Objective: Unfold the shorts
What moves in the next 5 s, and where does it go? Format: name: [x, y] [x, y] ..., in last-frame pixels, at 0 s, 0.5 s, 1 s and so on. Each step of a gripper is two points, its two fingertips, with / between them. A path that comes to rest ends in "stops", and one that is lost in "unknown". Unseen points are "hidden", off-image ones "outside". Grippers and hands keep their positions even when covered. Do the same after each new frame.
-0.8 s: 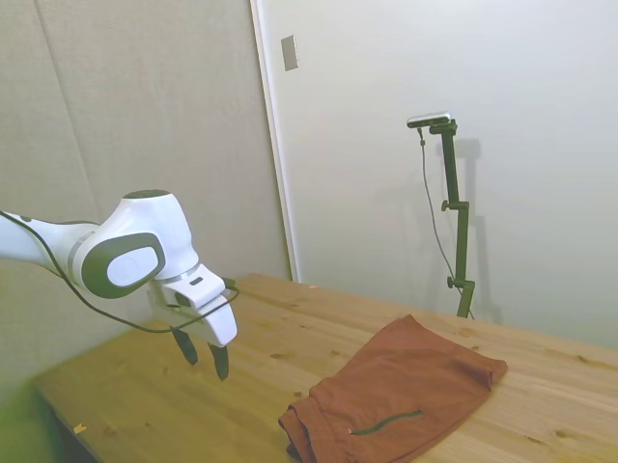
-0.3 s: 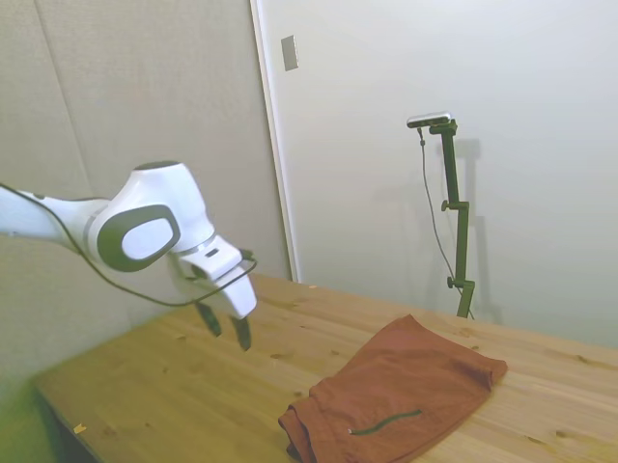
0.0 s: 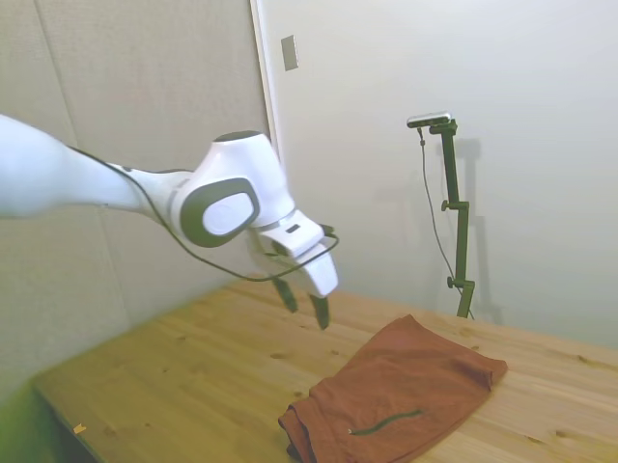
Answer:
rust-brown shorts: [389, 392] [389, 392] [389, 392] [389, 392] [389, 392] [388, 392] [387, 389] [385, 385] stops
gripper: [326, 323]/[299, 308] [406, 323]/[379, 304] [476, 362]/[450, 335] [497, 386]/[472, 357] [492, 387]/[473, 362] [484, 379]/[475, 367] [442, 332]/[441, 331] [347, 275]/[347, 275] [295, 288]/[295, 288] [298, 294]/[297, 294] [309, 288]/[299, 285]

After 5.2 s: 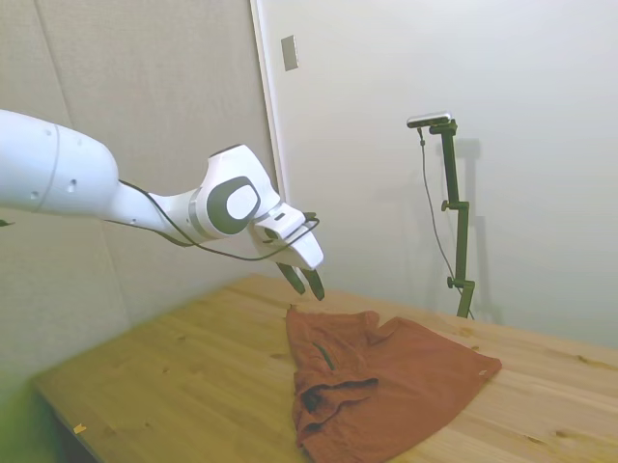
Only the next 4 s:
rust-brown shorts: [382, 382] [382, 382] [382, 382] [382, 382] [382, 382] [382, 382] [379, 384] [351, 388] [325, 394]
gripper: [323, 298]/[307, 293] [380, 337]/[347, 327] [398, 375]/[360, 364] [385, 373]/[349, 363] [380, 381]/[354, 374] [373, 383]/[365, 381] [338, 366]/[338, 366] [247, 366]/[247, 366] [202, 396]/[202, 396]

